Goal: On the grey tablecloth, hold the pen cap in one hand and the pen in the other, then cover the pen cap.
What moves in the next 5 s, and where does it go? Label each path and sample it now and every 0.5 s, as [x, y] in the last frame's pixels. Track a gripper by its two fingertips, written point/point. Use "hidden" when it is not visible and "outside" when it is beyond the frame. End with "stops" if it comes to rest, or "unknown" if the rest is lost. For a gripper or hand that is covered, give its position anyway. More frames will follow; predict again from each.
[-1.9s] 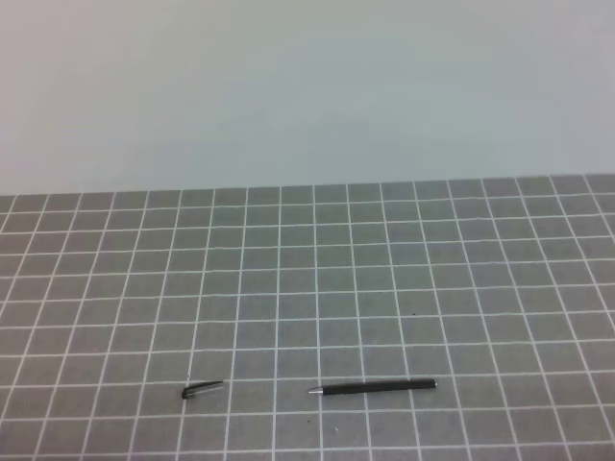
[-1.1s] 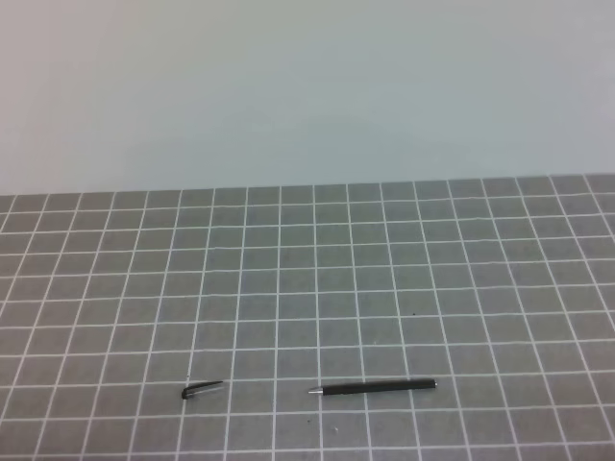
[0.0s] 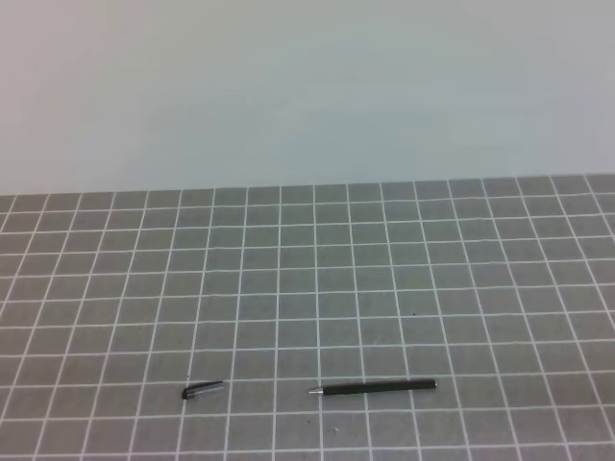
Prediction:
black pen: [373, 387] [373, 387] [373, 387] [373, 387] [373, 387] [373, 387] [373, 387] [373, 387] [373, 387] [378, 379] [387, 373]
right gripper: outside outside outside outside outside [575, 394]/[523, 353] [497, 393]/[468, 367] [437, 396]/[425, 373] [438, 403]/[425, 376] [445, 402]/[428, 376] [457, 391]/[442, 370]

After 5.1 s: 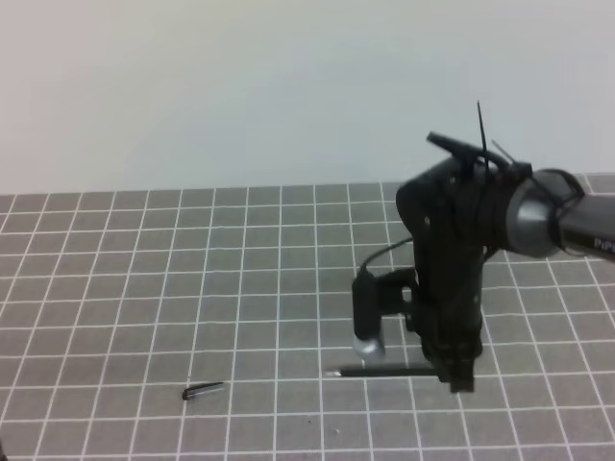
black pen: [389, 372] [352, 333] [362, 319] [373, 305] [377, 300] [377, 299] [372, 293] [356, 244] [386, 297] [426, 385] [394, 442]
clear pen cap with black clip: [202, 390] [202, 390] [202, 390] [202, 390] [202, 390] [204, 390] [195, 368] [158, 328] hidden [278, 360] [299, 364]
left gripper: outside outside outside [183, 430]/[204, 394] [183, 433]/[203, 393] [183, 436]/[199, 391] [176, 397]/[188, 367] [140, 342]/[147, 327] [158, 305]/[162, 288] [245, 348]/[250, 330] [286, 366]/[290, 346]
right gripper: [460, 388]/[446, 369] [424, 351]/[409, 336] [427, 343]/[415, 328] [431, 335]/[421, 319] [432, 331]/[423, 316] [432, 331]/[423, 316] [423, 327]/[415, 311] [405, 293]/[397, 275] [444, 361]/[434, 342] [495, 445]/[485, 439] outside

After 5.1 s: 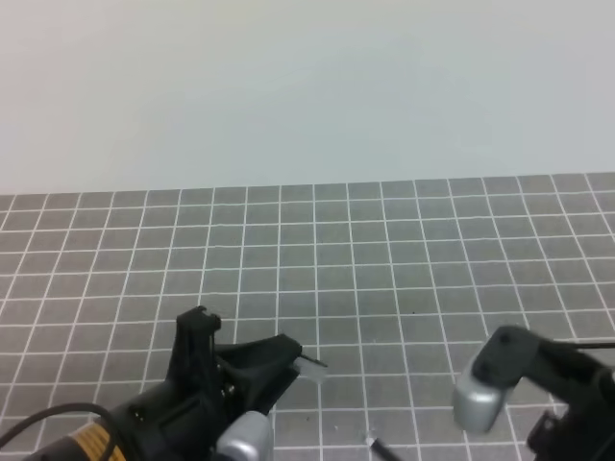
black pen: [384, 451] [370, 450] [370, 448] [366, 446] [347, 449] stops
clear pen cap with black clip: [305, 365] [349, 395] [325, 403] [298, 408] [301, 407] [301, 413] [303, 425] stops
left gripper: [291, 367]/[295, 347] [336, 391]/[342, 373] [309, 395]/[313, 375] [283, 402]/[287, 382] [285, 401]/[290, 381] [285, 407]/[290, 386] [287, 420]/[292, 398] stops

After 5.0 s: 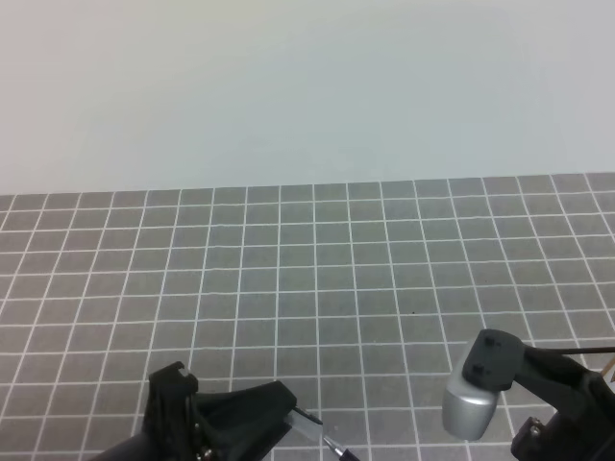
black pen: [343, 452] [340, 454] [334, 456] [332, 452] [319, 456] [329, 451] [352, 405] [385, 322] [392, 327] stops
clear pen cap with black clip: [301, 421] [307, 428] [316, 443] [308, 434] [305, 450] [308, 436] [323, 374] [356, 276] [381, 287] stops
left gripper: [285, 416]/[290, 395] [291, 422]/[296, 401] [300, 436]/[306, 415] [294, 430]/[299, 410] [289, 447]/[294, 428] [303, 451]/[304, 412] [284, 405]/[280, 364] [222, 305]/[211, 291] [203, 291]/[192, 282] [198, 287]/[187, 279] [198, 287]/[187, 279]
right gripper: outside outside outside outside outside outside outside [423, 393]/[411, 378] [411, 386]/[399, 377] [406, 381]/[394, 373] [411, 382]/[392, 376]

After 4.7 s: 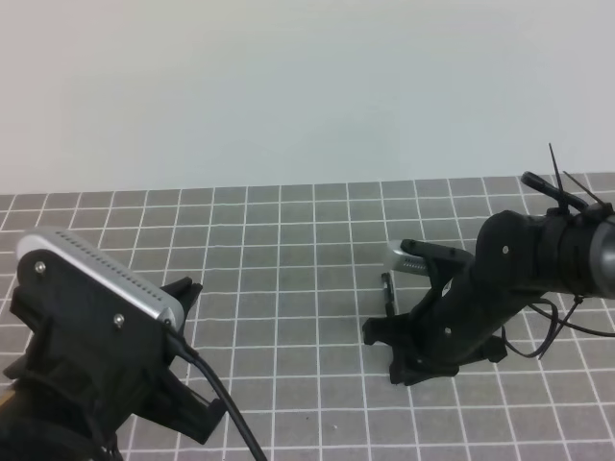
black pen: [393, 327] [386, 329] [381, 331] stops
clear pen cap with black clip: [388, 288] [379, 292] [371, 293] stops
left gripper: [198, 287]/[187, 279] [198, 287]/[187, 279] [199, 287]/[188, 279] [198, 295]/[187, 287] [198, 298]/[187, 291] [198, 302]/[186, 294] [204, 304]/[193, 296] [208, 306]/[196, 298] [209, 306]/[198, 299] [209, 306]/[198, 299] [196, 294]/[185, 286]
right gripper: [406, 381]/[393, 374] [416, 383]/[390, 378] [438, 265]/[420, 236] outside outside outside outside outside outside outside outside

